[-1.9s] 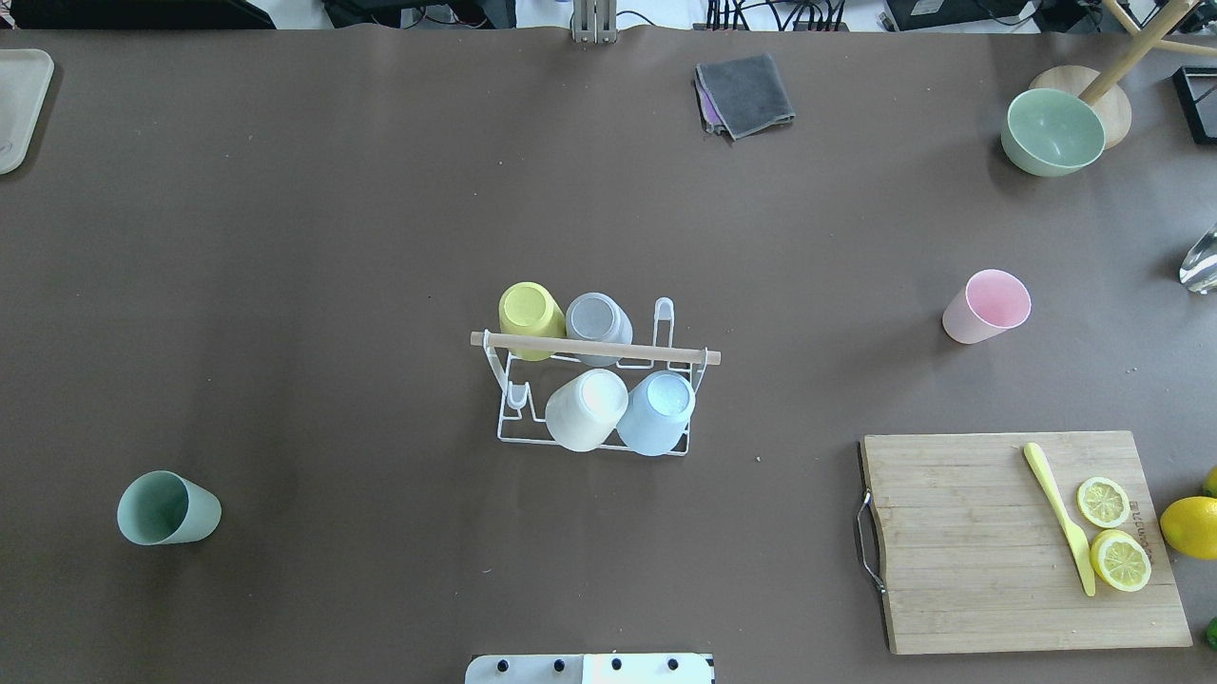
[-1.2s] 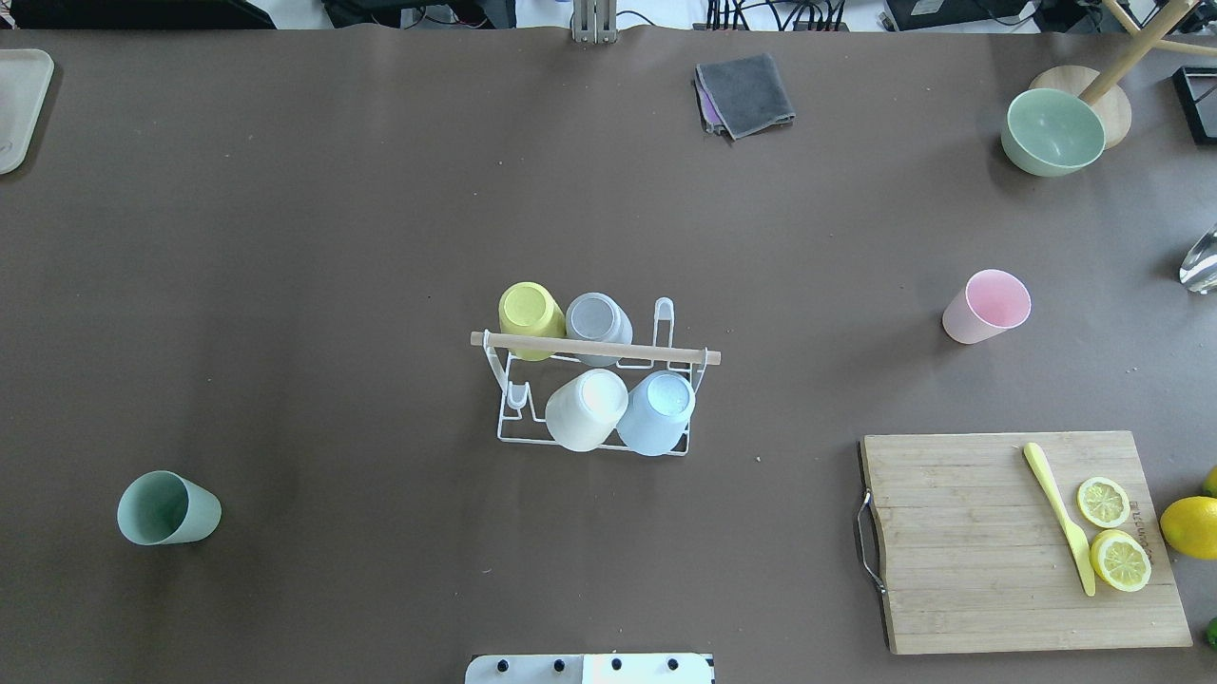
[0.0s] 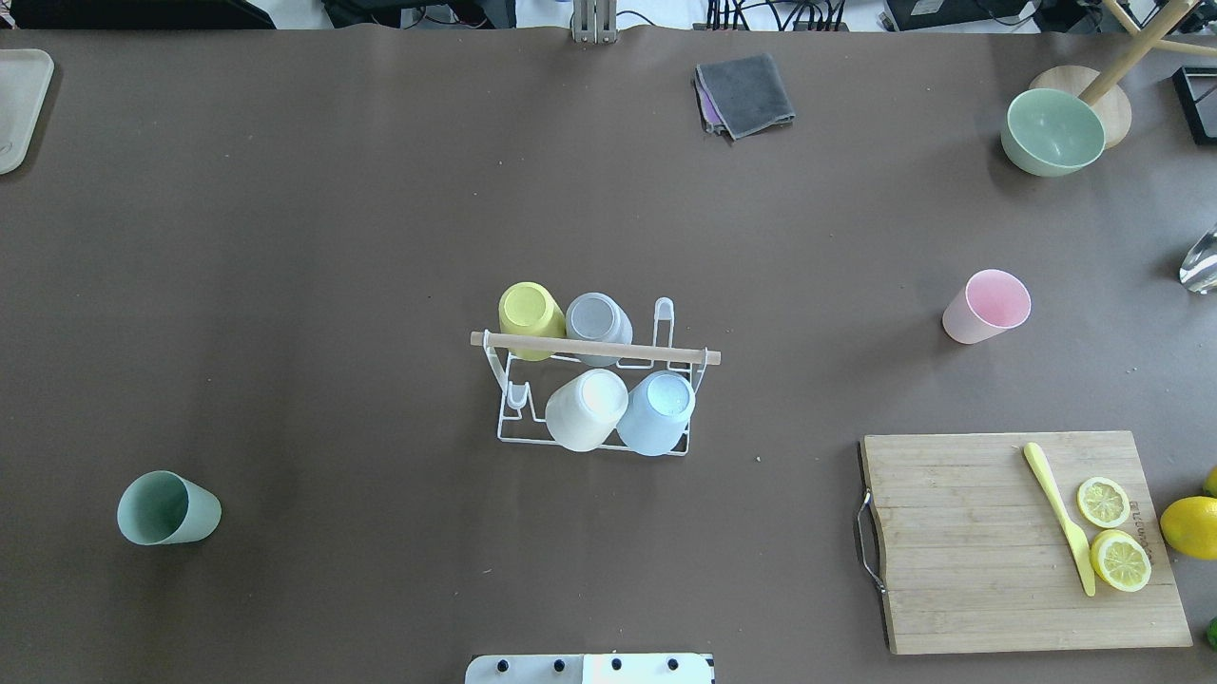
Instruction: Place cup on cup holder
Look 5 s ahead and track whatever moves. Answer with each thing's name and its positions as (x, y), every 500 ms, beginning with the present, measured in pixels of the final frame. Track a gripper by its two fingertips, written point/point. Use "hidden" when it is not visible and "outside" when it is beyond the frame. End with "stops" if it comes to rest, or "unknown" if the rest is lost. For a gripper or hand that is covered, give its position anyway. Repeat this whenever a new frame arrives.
robot's left gripper: outside outside outside outside outside/(46, 288) (41, 361)/(112, 344) (97, 408)/(166, 392) (121, 444)/(192, 427) (132, 460)/(204, 441) (144, 473)/(215, 456) (149, 486)/(220, 470)
robot's right gripper: outside outside outside outside outside outside (1101, 146)/(1184, 148) (1005, 191)/(1082, 187) (979, 245)/(1038, 230) (943, 272)/(992, 248) (935, 284)/(978, 248)

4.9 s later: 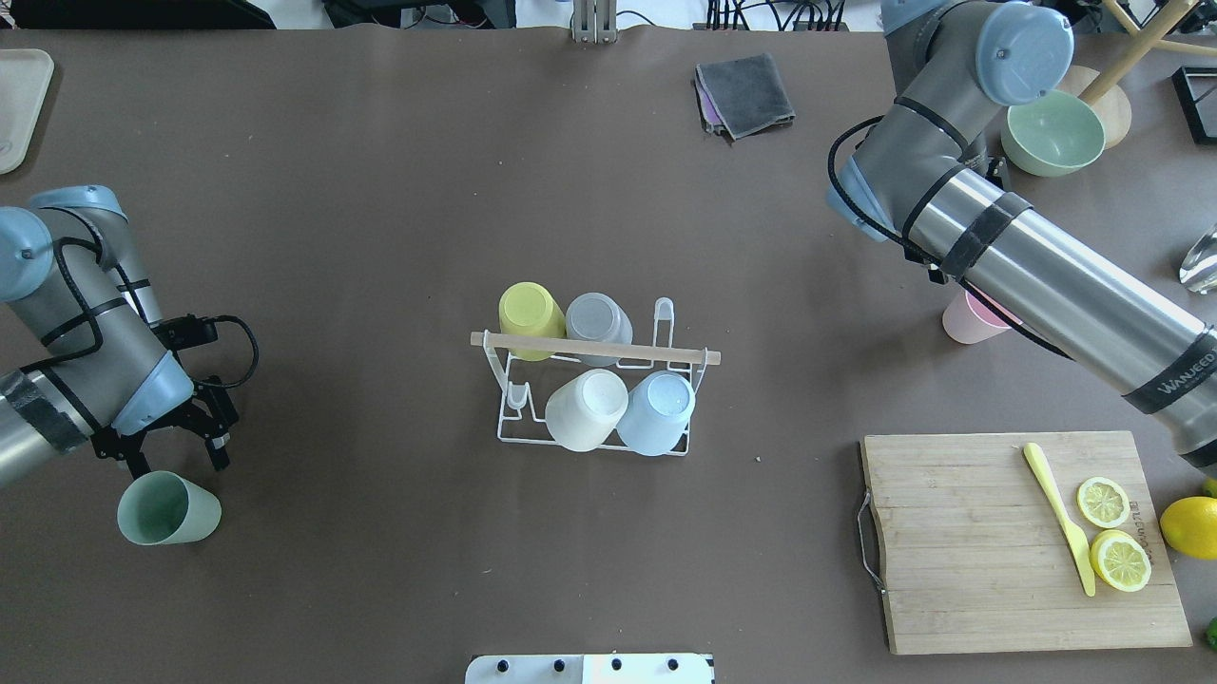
green cup: (167, 509) (167, 509) (167, 509) (167, 509) (171, 510) (168, 496) (159, 472) (150, 447) (119, 387) (88, 297) (89, 211)
robot's left gripper: (149, 485)/(220, 469) (148, 492)/(219, 476) (150, 498)/(220, 483) (155, 505)/(223, 492) (160, 509)/(219, 497) (168, 510)/(217, 501) (169, 504)/(218, 493) (155, 467)/(203, 454) (118, 398)/(165, 381) (86, 299)/(131, 279) (97, 199)/(134, 182)
robot's right gripper: (933, 283)/(976, 248) (944, 287)/(981, 249) (939, 293)/(970, 255) (921, 308)/(953, 273) (909, 324)/(941, 287) (919, 318)/(949, 277) (928, 323)/(956, 283) (935, 327)/(961, 285) (948, 329)/(971, 286) (954, 332)/(975, 289) (959, 337)/(977, 298)

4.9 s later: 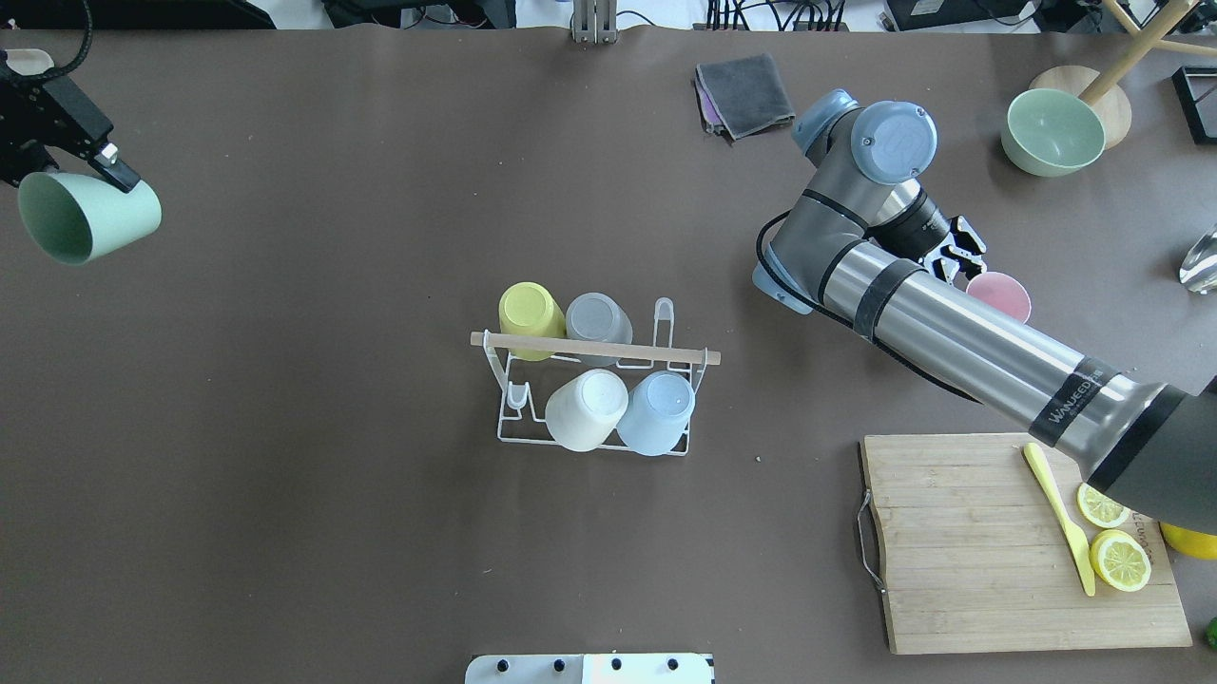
green cup: (88, 217) (105, 163) (123, 109) (145, 62) (232, 86) (357, 184) (400, 287) (418, 341) (466, 362) (497, 374) (506, 388)
pink cup: (987, 306) (995, 304) hidden hidden (999, 176) (979, 133) (981, 125) (971, 112) (888, 81) (801, 86) (733, 144)
robot's left gripper: (96, 209)/(133, 192) (113, 143)/(147, 134) (131, 87)/(162, 92) (141, 22)/(169, 46) (231, 27)/(251, 75) (357, 131)/(369, 195) (389, 237)/(393, 310) (400, 292)/(406, 359) (453, 322)/(462, 384) (485, 332)/(495, 392) (493, 347)/(504, 408)
robot's right gripper: (958, 337)/(976, 297) (970, 333)/(983, 297) (990, 314)/(1006, 276) (1003, 259)/(1033, 224) (973, 183)/(1013, 158) (940, 140)/(980, 120) (956, 133)/(990, 114) (955, 125)/(977, 103) (883, 89)/(902, 58) (785, 99)/(807, 64) (709, 165)/(729, 127)

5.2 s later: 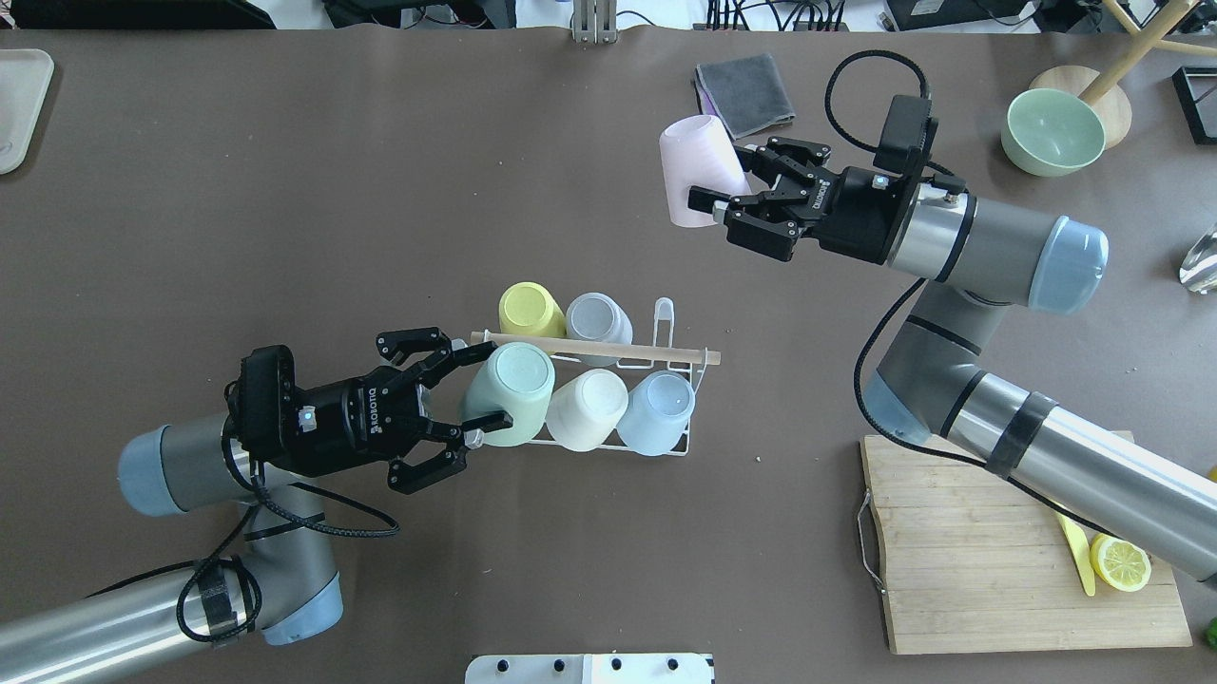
pink cup: (704, 171) (676, 243) (660, 272) (658, 275) (661, 299) (664, 321) stops
robot's left gripper: (497, 354)/(507, 416) (504, 363)/(514, 425) (508, 371)/(518, 432) (496, 346)/(510, 404) (498, 348)/(512, 406) (496, 344)/(513, 414) (490, 339)/(510, 423) (488, 335)/(508, 419) (478, 266)/(504, 349) (459, 166)/(495, 234) (374, 123)/(421, 173)
robot's right gripper: (692, 189)/(712, 149) (658, 270)/(679, 220) (644, 297)/(664, 241) (642, 301)/(662, 245) (654, 300)/(679, 229) (679, 276)/(706, 203) (702, 239)/(730, 174) (816, 201)/(840, 150) (998, 186)/(1033, 165) (1179, 205)/outside outside

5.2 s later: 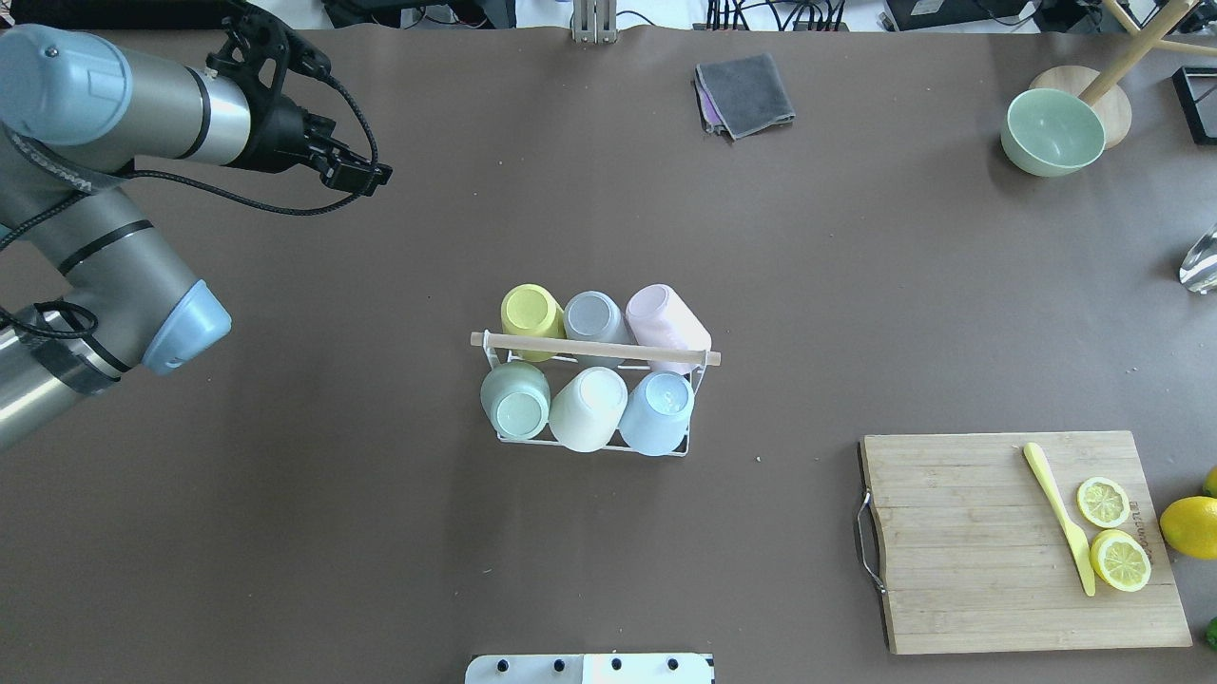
robot's left gripper: (328, 132)/(381, 175) (159, 144)/(234, 172) outside/(17, 191) outside outside outside outside stops

